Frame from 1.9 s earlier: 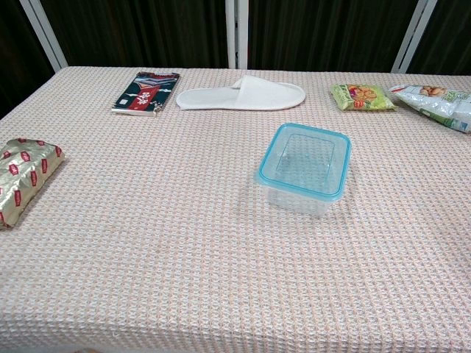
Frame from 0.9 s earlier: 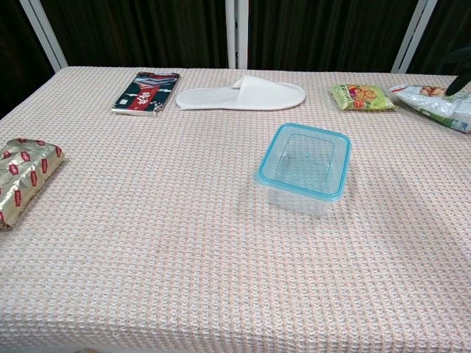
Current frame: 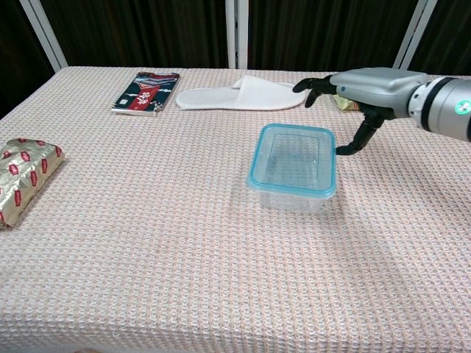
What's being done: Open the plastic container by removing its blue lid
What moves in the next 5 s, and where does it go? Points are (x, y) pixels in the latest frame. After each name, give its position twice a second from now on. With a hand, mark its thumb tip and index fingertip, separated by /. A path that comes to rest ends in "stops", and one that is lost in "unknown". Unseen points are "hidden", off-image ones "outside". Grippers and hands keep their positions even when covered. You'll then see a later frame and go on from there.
blue plastic lid: (294, 159) (256, 155) (263, 157) (263, 157) (279, 152) (286, 150) (286, 150) (286, 150) (286, 150) (286, 150) (262, 148)
clear plastic container: (292, 169) (258, 165) (263, 166) (263, 166) (278, 161) (284, 160) (284, 160) (284, 160) (284, 160) (284, 160) (261, 158)
left robot hand: outside outside outside outside outside (114, 137)/(187, 51) (166, 149)/(235, 78) (223, 165)/(286, 108) (242, 170)/(298, 120) (246, 174)/(296, 124) (227, 176)/(265, 124)
right robot hand: (333, 151)/(307, 107) (280, 135)/(258, 93) (277, 132)/(255, 115) (236, 199)/(213, 181) (290, 192)/(264, 172) outside outside outside outside (470, 165)/(455, 96) (364, 199)/(333, 89)

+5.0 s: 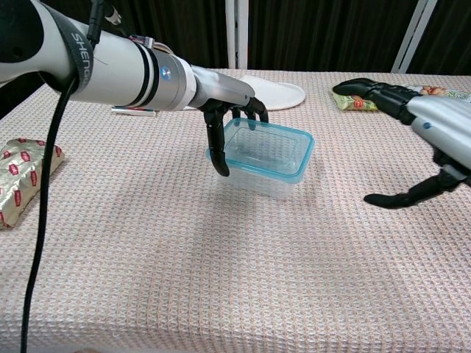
blue plastic lid: (262, 148) (262, 147) (263, 147) (263, 147) (263, 145) (264, 143) (265, 141) (265, 137) (271, 130) (272, 124) (297, 88)
clear plastic container: (261, 158) (261, 158) (262, 157) (263, 157) (263, 156) (263, 155) (263, 155) (263, 159) (269, 157) (269, 160) (270, 162)
left robot hand: (227, 176)/(265, 124) (229, 176)/(264, 124) (231, 176)/(264, 125) (232, 176)/(264, 125) (232, 175)/(264, 124) (233, 175)/(265, 124) (234, 175)/(265, 124) (233, 176)/(266, 126) (236, 174)/(273, 116) (220, 159)/(260, 98) (175, 134)/(210, 70)
right robot hand: (364, 199)/(333, 89) (324, 189)/(299, 84) (298, 185)/(276, 80) (291, 181)/(268, 74) (295, 178)/(272, 72) (297, 173)/(275, 63) (297, 165)/(278, 52) (297, 152)/(274, 80) (291, 137)/(288, 130) (294, 128)/(294, 123) (318, 96)/(318, 90)

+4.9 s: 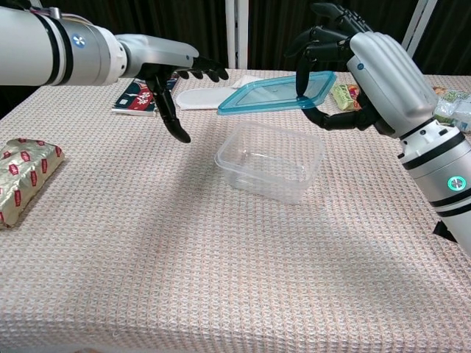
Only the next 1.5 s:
blue plastic lid: (278, 93) (370, 68) (389, 132) (400, 182)
left robot hand: (189, 142)/(227, 79) (118, 104)/(146, 34) (42, 89)/(62, 9) outside
right robot hand: (300, 101)/(300, 96) (390, 75)/(389, 68) (428, 124)/(414, 31) outside

